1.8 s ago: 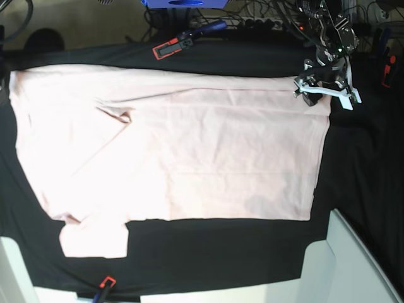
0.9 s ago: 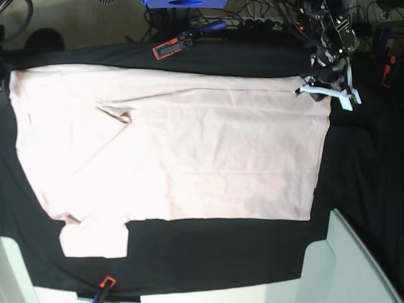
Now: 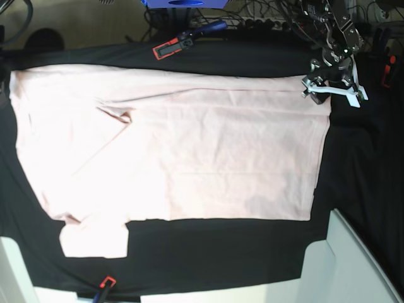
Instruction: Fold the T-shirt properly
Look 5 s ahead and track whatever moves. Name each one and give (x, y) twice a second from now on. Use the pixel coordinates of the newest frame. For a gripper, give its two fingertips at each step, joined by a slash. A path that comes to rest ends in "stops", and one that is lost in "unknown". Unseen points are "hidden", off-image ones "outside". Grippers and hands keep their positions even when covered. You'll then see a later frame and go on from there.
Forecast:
robot's left gripper: (325, 86)/(311, 97) (324, 90)/(309, 101) (310, 99)/(309, 101) (319, 92)/(312, 97) (315, 95)/(313, 96) (311, 126)/(310, 127) (320, 123)/(319, 124) (319, 128)/(319, 129) (319, 126)/(319, 127) (319, 126)/(319, 127) (309, 129)/(308, 130)
robot's right gripper: (4, 104)/outside (4, 105)/outside (4, 105)/outside (4, 105)/outside (4, 105)/outside (4, 105)/outside (20, 108)/(11, 101) (81, 121)/(67, 125) (182, 94)/(182, 95) (201, 83)/(200, 83) (194, 84)/(194, 84)

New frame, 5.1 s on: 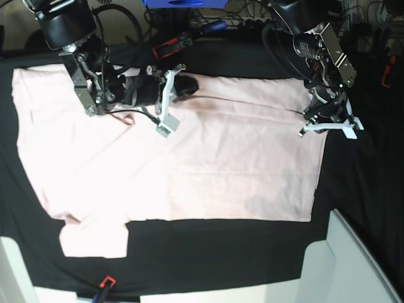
robot's left gripper: (310, 128)/(309, 128) (317, 122)/(317, 123) (322, 129)/(322, 130) (321, 130)/(321, 131) (324, 134)/(323, 135) (328, 137)/(327, 137) (320, 130)/(319, 131) (341, 122)/(327, 138) (368, 145)/(349, 160) (347, 154)/(327, 165) (369, 160)/(349, 170)
robot's right gripper: (193, 85)/(193, 85) (183, 93)/(182, 93) (182, 105)/(182, 105) (178, 113)/(178, 113) (178, 112)/(178, 112) (183, 99)/(182, 99) (172, 120)/(172, 120) (153, 130)/(153, 130) (77, 175)/(76, 175) (53, 209)/(45, 208) (57, 195)/(34, 188)

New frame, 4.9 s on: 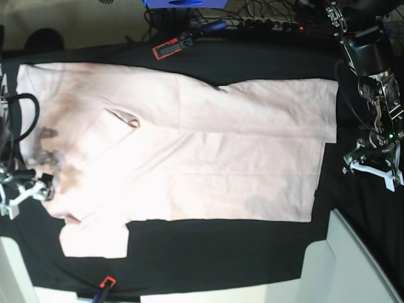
robot's left gripper: (370, 162)/(350, 173) (375, 152)/(355, 162) (375, 150)/(354, 160) (368, 162)/(348, 176) (348, 173)/(326, 196) (344, 166)/(319, 186) (345, 161)/(321, 181) (346, 153)/(320, 170) (345, 153)/(317, 168) (337, 165)/(308, 181) (329, 168)/(321, 172)
robot's right gripper: (52, 196)/(30, 188) (41, 182)/(18, 174) (47, 177)/(30, 171) (39, 176)/(38, 176) (40, 177)/(39, 177) (38, 174)/(37, 174) (38, 174)/(37, 174) (38, 178)/(37, 178) stops

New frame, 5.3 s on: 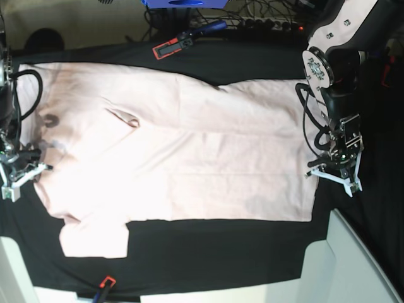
pale pink T-shirt: (170, 152) (170, 152) (170, 152) (170, 152) (170, 152) (170, 153) (170, 155) (167, 149) (167, 144) (165, 138) (163, 133)
robot's left gripper: (331, 164)/(326, 166) (335, 177)/(333, 179) (327, 174)/(307, 193) (322, 176)/(298, 190) (308, 182)/(283, 195) (295, 185)/(290, 187) (315, 198)/(314, 198) (313, 186)/(312, 187) (317, 160)/(317, 160) (319, 147)/(319, 147) (317, 132)/(316, 132)
robot's right gripper: (38, 178)/(37, 178) (39, 178)/(38, 178) (39, 178)/(38, 178) (39, 181)/(38, 181) (39, 181)/(38, 181) (39, 181)/(38, 181) (39, 192)/(39, 192) (28, 190)/(27, 190) (29, 176)/(29, 176) (24, 165)/(24, 165) (33, 153)/(25, 150)

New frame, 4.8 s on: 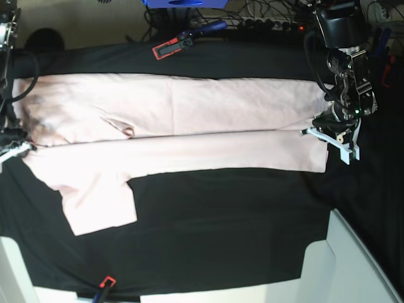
robot's left gripper: (317, 131)/(317, 131) (311, 130)/(310, 130) (313, 130)/(312, 131) (313, 131)/(312, 131) (312, 131)/(311, 131) (312, 131)/(311, 131) (312, 131)/(311, 131) (315, 130)/(310, 132) (347, 143)/(329, 153) (326, 165)/(310, 177) (319, 167)/(304, 175)
robot's right gripper: (26, 153)/(25, 153) (21, 175)/(13, 171) (38, 206)/(29, 202) (55, 200)/(42, 197) (73, 201)/(58, 198) (74, 193)/(60, 190) (77, 194)/(73, 193) stops

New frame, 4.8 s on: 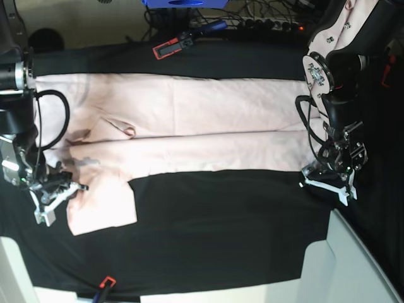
pale pink T-shirt: (163, 133) (163, 133) (163, 133) (165, 134) (165, 134) (164, 133) (164, 128) (169, 128) (171, 131) (167, 124) (168, 120)
robot's left gripper: (322, 166)/(305, 175) (312, 167)/(306, 171) (320, 169)/(318, 170) (327, 178)/(326, 178) (328, 174)/(327, 174) (328, 176)/(327, 177) (327, 161)/(326, 161) (339, 195)/(337, 195) (329, 197)/(327, 197) (328, 159)/(326, 159) (332, 142)/(331, 141)
robot's right gripper: (75, 193)/(75, 193) (75, 193)/(74, 193) (76, 193)/(76, 193) (75, 196)/(75, 196) (61, 208)/(61, 208) (32, 203)/(31, 203) (13, 186)/(13, 186) (17, 174)/(16, 174) (17, 175)/(17, 175) (11, 147)/(10, 147) (22, 125)/(22, 125)

